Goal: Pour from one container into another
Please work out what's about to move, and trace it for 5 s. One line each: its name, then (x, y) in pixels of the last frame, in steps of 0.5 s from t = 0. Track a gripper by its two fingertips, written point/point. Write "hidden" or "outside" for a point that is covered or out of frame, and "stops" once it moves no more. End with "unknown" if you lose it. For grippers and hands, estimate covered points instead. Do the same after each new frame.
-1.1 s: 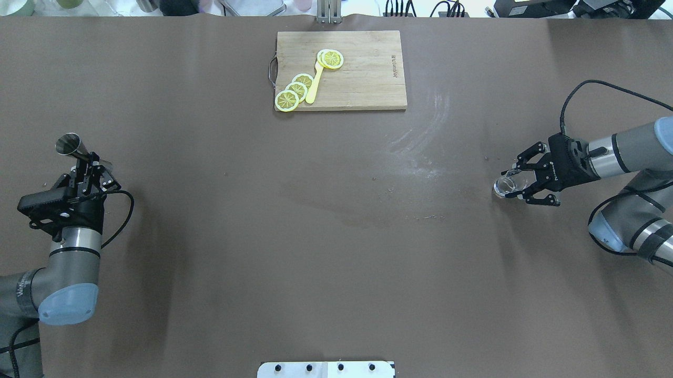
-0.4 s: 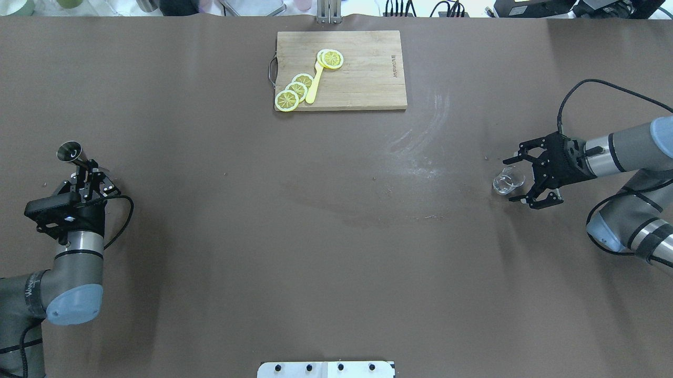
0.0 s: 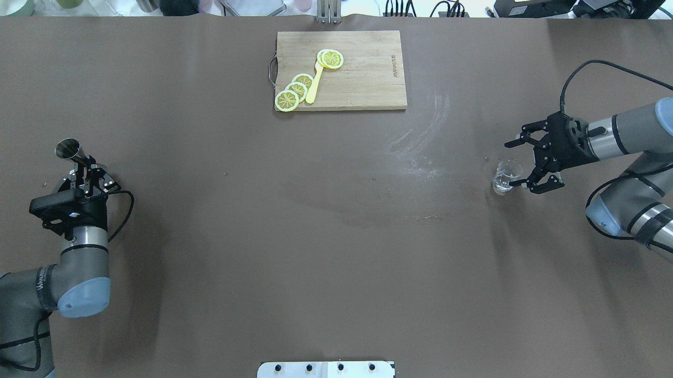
robot's left gripper: (81, 160)/(91, 157) (79, 151)/(87, 148) (83, 149)/(92, 146) (84, 150)/(93, 147) (86, 151)/(95, 148) (82, 154)/(101, 147) (76, 161)/(113, 146) (79, 166)/(119, 154) (74, 170)/(117, 159) (95, 166)/(140, 157) (123, 135)/(170, 138)
robot's right gripper: (511, 184)/(507, 149) (510, 174)/(507, 139) (527, 146)/(528, 112) (565, 100)/(581, 70) (610, 79)/(638, 55) (654, 80)/outside outside outside outside outside outside

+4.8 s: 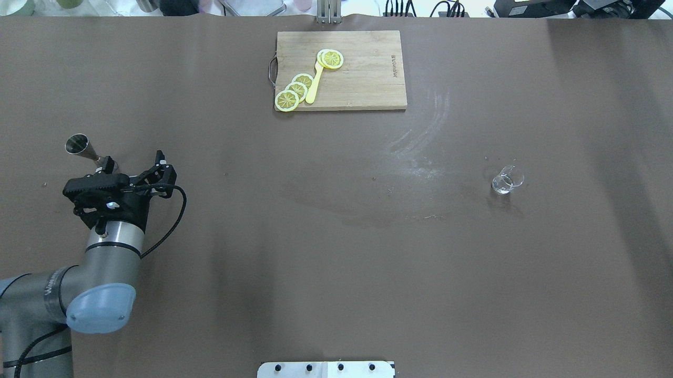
robot's left gripper: (114, 156)/(160, 151) (117, 102)/(162, 111) (72, 75)/(114, 81) outside/(15, 82) outside outside outside outside outside outside outside

